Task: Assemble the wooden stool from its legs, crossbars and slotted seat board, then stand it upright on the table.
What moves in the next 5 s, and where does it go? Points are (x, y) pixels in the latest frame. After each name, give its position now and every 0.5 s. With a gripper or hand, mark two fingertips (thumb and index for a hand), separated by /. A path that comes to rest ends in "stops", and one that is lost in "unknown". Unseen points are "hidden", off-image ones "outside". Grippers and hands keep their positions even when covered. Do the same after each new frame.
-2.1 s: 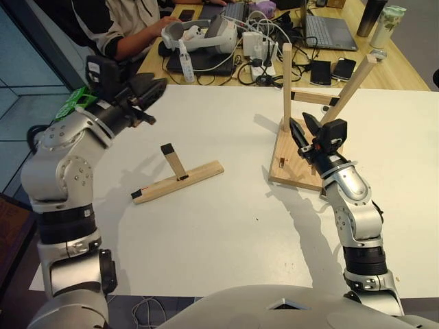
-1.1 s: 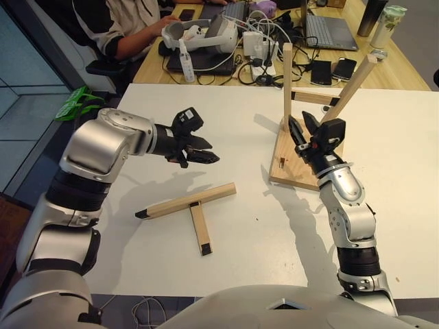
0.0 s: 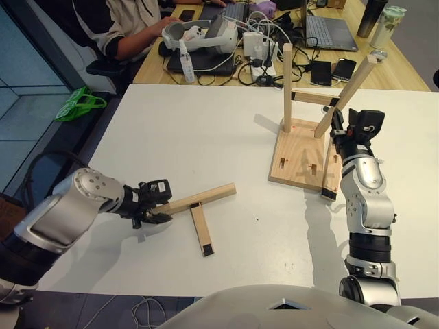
wooden leg with crossbar: (193, 209) (202, 212) (189, 127) (250, 98) (263, 99) (271, 97) (291, 98) (329, 115) (356, 148) (367, 151) (351, 142)
wooden stool seat with two legs: (309, 130) (309, 130) (309, 130) (309, 130) (309, 130) (310, 129) (310, 129) (309, 130) (309, 131) (308, 132) (298, 131)
left gripper: (168, 204)/(173, 219) (173, 208)/(180, 222) (171, 150)/(179, 159) (223, 134)/(233, 146) (229, 137)/(240, 151) (233, 129)/(244, 145) (209, 107)/(228, 122) (143, 89)/(180, 103) (78, 92)/(115, 84) (108, 134)/(146, 123) (126, 137)/(168, 132)
right gripper: (336, 108)/(350, 108) (333, 103)/(347, 104) (325, 90)/(334, 92) (281, 49)/(276, 74) (279, 54)/(281, 78) (281, 61)/(285, 79) (309, 75)/(311, 87) (349, 104)/(357, 108) (375, 142)/(385, 144) (384, 142)/(395, 143) (364, 130)/(376, 130)
human hand on the right: (218, 5)/(226, 6) (218, 5)/(226, 6) (218, 4)/(226, 5) (217, 3)/(226, 5) (217, 3)/(226, 5) (217, 3)/(226, 5) outside (217, 3)/(226, 5) (220, 6)/(229, 5) (225, 10)/(234, 6) (225, 11)/(234, 7)

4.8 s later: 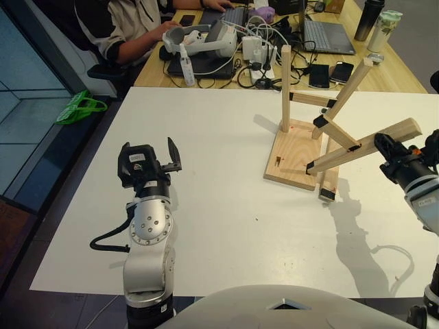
wooden leg with crossbar: (361, 145) (336, 136) (311, 127) (292, 119) (293, 120) stops
wooden stool seat with two legs: (306, 133) (285, 127) (264, 121) (248, 117) stops
slotted wooden leg: (331, 167) (334, 167) (337, 167) (340, 167) (340, 166) (340, 166) (340, 166) (353, 98) (361, 57) hidden (303, 2)
left gripper: (128, 142)/(169, 136) (122, 130)/(166, 125) (117, 119)/(163, 113) (113, 110)/(161, 103) (113, 110)/(160, 103) (112, 110)/(160, 102) (112, 105)/(160, 99) (76, 41)/(128, 38) (55, 3)/(108, 2) outside outside
right gripper: (375, 134)/(386, 134) (347, 124)/(360, 124) (319, 115)/(334, 113) (300, 114)/(317, 112) (314, 147)/(337, 148) (329, 180)/(357, 184) (331, 180)/(353, 180) (348, 120)/(370, 119) (359, 84)/(381, 83) outside (297, 10)/(332, 0)
human hand on the right: (225, 12)/(234, 8) (225, 11)/(233, 7) (224, 10)/(233, 6) (224, 9)/(233, 5) (224, 9)/(233, 5) (225, 9)/(234, 5) (225, 9)/(234, 5) (221, 5)/(229, 5) (218, 3)/(226, 4) stops

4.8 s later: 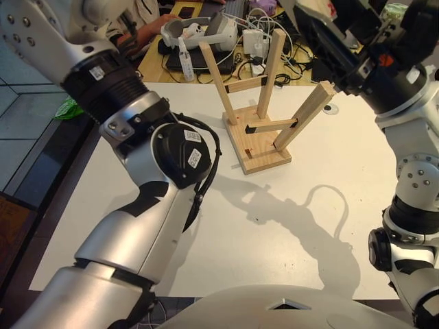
wooden leg with crossbar: (296, 119) (296, 119) (296, 119) (296, 119) (296, 119) (296, 119) (282, 123) (283, 126) (259, 132) (253, 134) (253, 134)
slotted wooden leg: (302, 1) (305, 2) (309, 3) (260, 34) (211, 65) (198, 79) (187, 72) (158, 105) (174, 111) (181, 116) (185, 121)
left gripper: outside outside outside outside (174, 56)/(201, 57) (180, 59)/(207, 60) (168, 52)/(194, 52) (134, 88)/(156, 84) (153, 92)/(175, 91) (160, 97)/(181, 96) (162, 101)/(182, 101)
right gripper: (294, 5)/(329, 0) (302, 17)/(335, 0) (309, 28)/(341, 0) (306, 82)/(333, 63) (302, 136)/(326, 127) (292, 143)/(313, 138) (281, 136)/(300, 127) (283, 138)/(303, 130) (274, 130)/(291, 121) (274, 121)/(293, 113) (279, 112)/(300, 105)

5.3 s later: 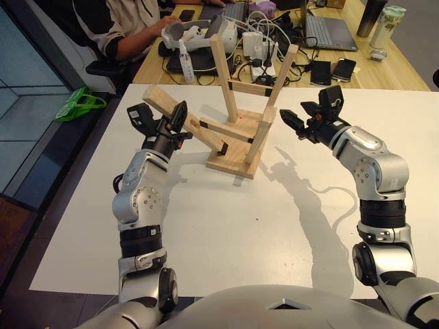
wooden leg with crossbar: (252, 134) (239, 135) (232, 134) (233, 133) (242, 132) (249, 132) (255, 135) (261, 137) stops
slotted wooden leg: (185, 121) (176, 119) (182, 106) (184, 105) (187, 117) (190, 124) (197, 122) (203, 120) stops
left gripper: (163, 101)/(185, 100) (155, 98)/(175, 99) (169, 84)/(186, 86) (172, 84)/(190, 86) (171, 98)/(190, 99) (173, 106)/(194, 107) (181, 104)/(202, 105) (189, 102)/(210, 104) (189, 101)/(210, 103) (182, 90)/(215, 94) (182, 79)/(219, 83)
right gripper: (280, 110)/(300, 102) (281, 109)/(301, 102) (278, 110)/(298, 103) (278, 110)/(298, 102) (277, 108)/(298, 99) (276, 110)/(296, 99) (273, 118)/(290, 104) (270, 126)/(284, 109) (268, 129)/(282, 109) stops

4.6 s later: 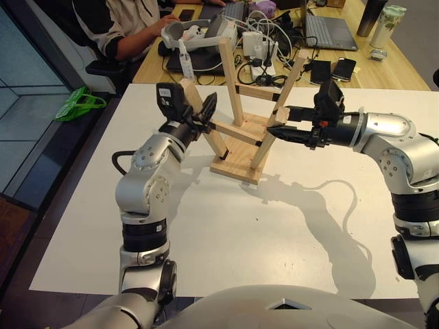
slotted wooden leg: (204, 119) (205, 121) (205, 122) (205, 123) (204, 123) (201, 125) (199, 126) (197, 128) (194, 125) (194, 125) (205, 131)
left gripper: (180, 88)/(216, 92) (183, 77)/(220, 80) (187, 66)/(223, 69) (195, 52)/(232, 57) (212, 35)/(251, 44) (225, 100)/(250, 105) (224, 103)/(247, 105) (220, 109)/(244, 111) (204, 5)/(232, 6) (121, 79)/(152, 89) (158, 105)/(185, 120)
right gripper: (266, 129)/(281, 108) (266, 130)/(281, 108) (265, 131)/(280, 109) (264, 131)/(279, 110) (262, 130)/(277, 110) (262, 130)/(275, 111) (261, 131)/(271, 113) (260, 132)/(267, 115) (257, 131)/(265, 114) (257, 131)/(265, 114) (270, 129)/(277, 112)

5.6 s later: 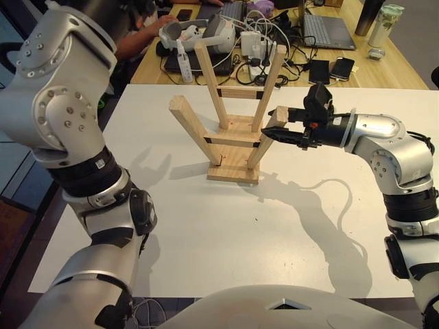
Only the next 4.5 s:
wooden leg with crossbar: (259, 138) (255, 140) (251, 142) (246, 144) (258, 138) (258, 138) (256, 139) (254, 140) (279, 131) (323, 114)
wooden stool seat with two legs: (237, 123) (237, 124) (236, 124) (235, 125) (236, 123) (237, 123) (245, 122) (254, 121) (262, 119) (275, 113)
slotted wooden leg: (196, 130) (193, 130) (189, 131) (186, 131) (194, 132) (195, 132) (199, 125) (202, 119) (232, 120) (281, 125)
left gripper: outside outside outside (189, 7)/(219, 5) (184, 7)/(215, 4) (133, 19)/(171, 14) outside outside outside outside
right gripper: (261, 130)/(268, 112) (253, 136)/(262, 119) (245, 143)/(256, 126) (237, 149)/(250, 132) (274, 0)/(302, 0) (250, 38)/(283, 39) (242, 74)/(269, 67) (234, 109)/(256, 95) (261, 125)/(281, 104) (300, 110)/(322, 89)

